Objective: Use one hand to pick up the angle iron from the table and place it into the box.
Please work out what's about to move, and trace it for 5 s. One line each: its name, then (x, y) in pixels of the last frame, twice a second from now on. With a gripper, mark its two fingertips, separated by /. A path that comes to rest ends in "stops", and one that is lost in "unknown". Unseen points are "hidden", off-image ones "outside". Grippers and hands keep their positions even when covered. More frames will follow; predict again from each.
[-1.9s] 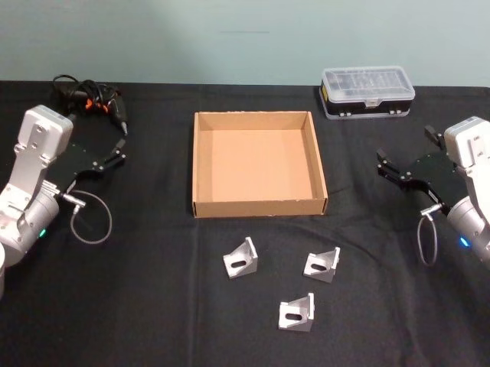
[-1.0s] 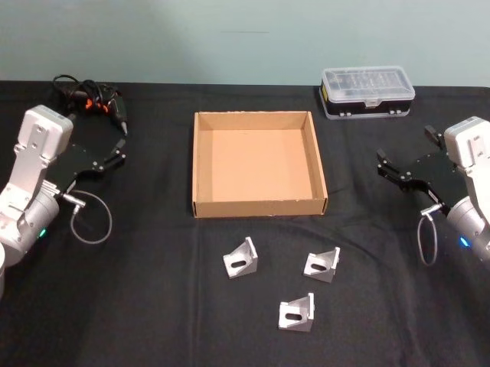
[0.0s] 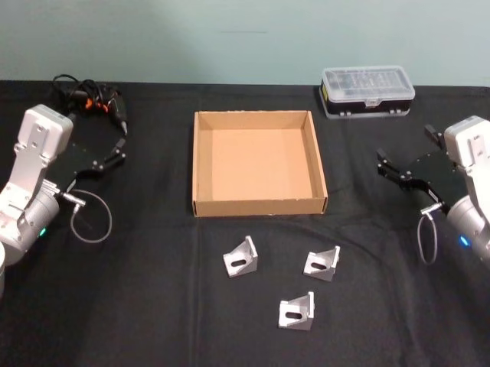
robot's right gripper: (381, 153)/(426, 130) (390, 136)/(437, 115) (397, 115)/(444, 90) (365, 165)/(401, 128) (336, 234)/(363, 191) (330, 265)/(352, 220) (330, 271)/(348, 226) (324, 281)/(341, 237) (321, 290)/(335, 245) (322, 276)/(333, 245) (322, 264)/(329, 244)

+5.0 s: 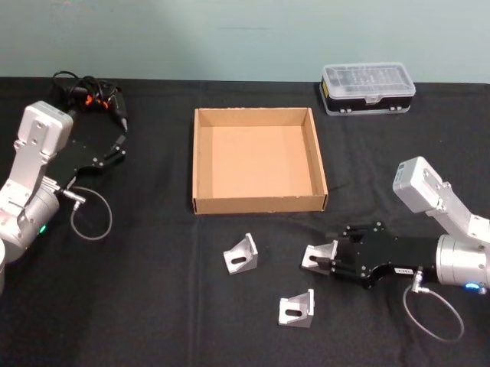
silver angle bracket: (320, 258) (306, 219) (299, 149) (282, 139) (281, 148) (281, 162) (281, 168) stops
robot's right gripper: (322, 264)/(329, 244) (309, 222)/(317, 201) (299, 150)/(311, 131) (281, 140)/(292, 123) (279, 151)/(290, 135) (277, 157)/(293, 131) (277, 158)/(301, 121) (286, 143)/(312, 104) (292, 177)/(317, 132) (296, 242)/(318, 196) (296, 290)/(312, 240)

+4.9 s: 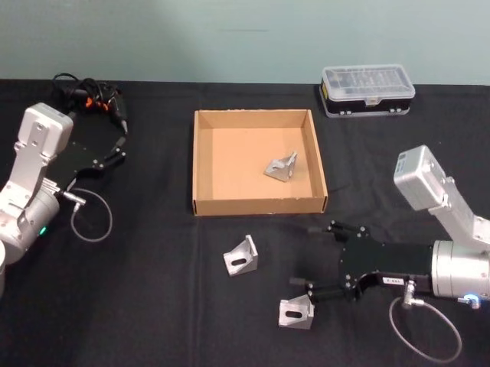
silver angle bracket: (297, 313) (297, 313) (297, 313) (297, 309) (298, 306) (296, 302) (294, 244) (288, 174) (285, 157) (286, 166) (287, 174)
robot's right gripper: (295, 287)/(312, 237) (302, 315)/(313, 263) (301, 326)/(310, 274) (299, 334)/(308, 282) (300, 323)/(307, 287) (302, 312)/(307, 288) (298, 264)/(304, 240) (295, 176)/(306, 155) (284, 166)/(295, 147) (288, 173)/(300, 155) (286, 182)/(307, 148)

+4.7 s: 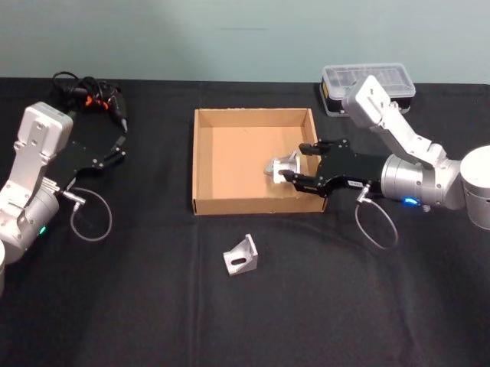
silver angle bracket: (286, 170) (287, 175) (287, 181) stops
robot's right gripper: (288, 176)/(302, 153) (286, 180)/(309, 142) (287, 157)/(312, 117) (286, 192)/(303, 144) (276, 244)/(286, 194) (265, 266)/(272, 217) (252, 270)/(257, 221) (247, 274)/(251, 226) (243, 279)/(246, 232) (242, 280)/(245, 233) (245, 277)/(248, 233)

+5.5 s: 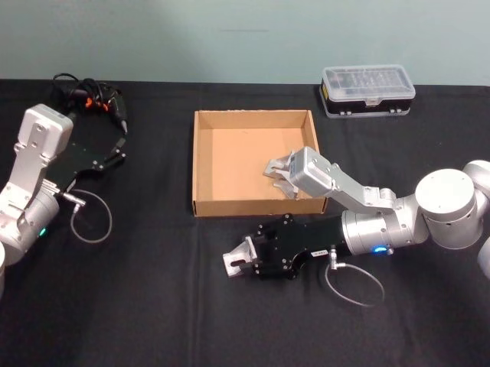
silver angle bracket: (241, 258) (240, 256) (251, 187) (249, 172) (247, 157) (247, 152) (250, 161) (251, 167) stops
robot's right gripper: (245, 268)/(247, 243) (245, 263)/(247, 240) (255, 196)/(260, 173) (259, 151)/(268, 132) (249, 156)/(259, 138) (247, 160)/(256, 142) (244, 168)/(256, 144) (241, 168)/(262, 130) (280, 124)/(312, 90) (349, 124)/(390, 100) (355, 129)/(396, 106)

